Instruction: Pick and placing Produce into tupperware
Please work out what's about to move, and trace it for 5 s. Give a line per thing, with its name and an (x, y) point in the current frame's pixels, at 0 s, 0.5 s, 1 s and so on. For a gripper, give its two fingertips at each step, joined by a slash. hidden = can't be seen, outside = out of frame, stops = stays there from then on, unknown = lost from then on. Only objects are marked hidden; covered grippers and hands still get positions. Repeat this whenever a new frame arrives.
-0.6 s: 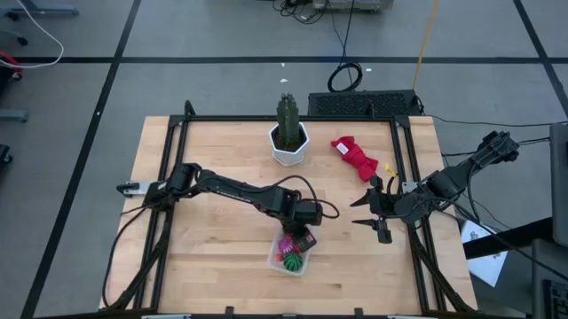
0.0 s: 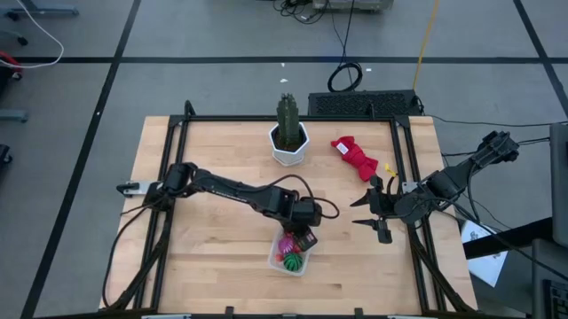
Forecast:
robot's left gripper: (301, 229)/(305, 235) (301, 234)/(304, 240) (295, 236)/(298, 242) (295, 237)/(298, 244) (295, 234)/(301, 247) (285, 228)/(292, 244) (247, 226)/(257, 244) (242, 198)/(255, 211) (249, 179)/(257, 193) (232, 161)/(241, 173) (219, 167)/(225, 179)
robot's right gripper: (352, 221)/(351, 207) (353, 223)/(351, 208) (353, 224)/(351, 210) (353, 224)/(351, 210) (353, 224)/(351, 210) (354, 225)/(351, 211) (359, 236)/(354, 222) (364, 222)/(361, 207) (371, 203)/(369, 190) (374, 189)/(373, 176) (384, 187)/(382, 174)

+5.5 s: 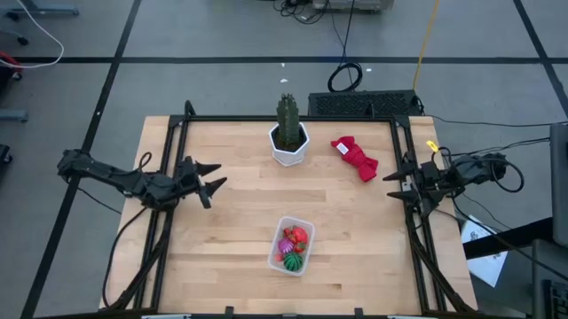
robot's left gripper: (222, 166)/(228, 178) (210, 160)/(214, 173) (207, 161)/(211, 174) (207, 163)/(211, 176) (211, 164)/(215, 177) stops
robot's right gripper: (387, 193)/(383, 180) (395, 188)/(391, 174) (395, 192)/(391, 178) (375, 192)/(374, 179) (359, 188)/(361, 176) (358, 188)/(359, 176) (356, 197)/(355, 185) stops

